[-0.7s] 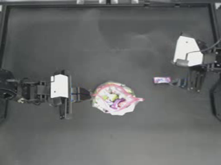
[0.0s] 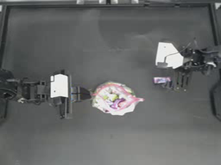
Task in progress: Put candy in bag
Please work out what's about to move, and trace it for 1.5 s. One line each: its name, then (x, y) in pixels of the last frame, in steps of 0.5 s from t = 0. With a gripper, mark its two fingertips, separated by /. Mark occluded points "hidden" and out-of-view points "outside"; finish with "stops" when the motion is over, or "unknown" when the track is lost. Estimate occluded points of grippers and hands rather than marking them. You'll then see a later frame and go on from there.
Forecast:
right gripper: (161, 86)/(165, 62) (156, 86)/(159, 64) (156, 87)/(159, 66) (156, 86)/(159, 66)

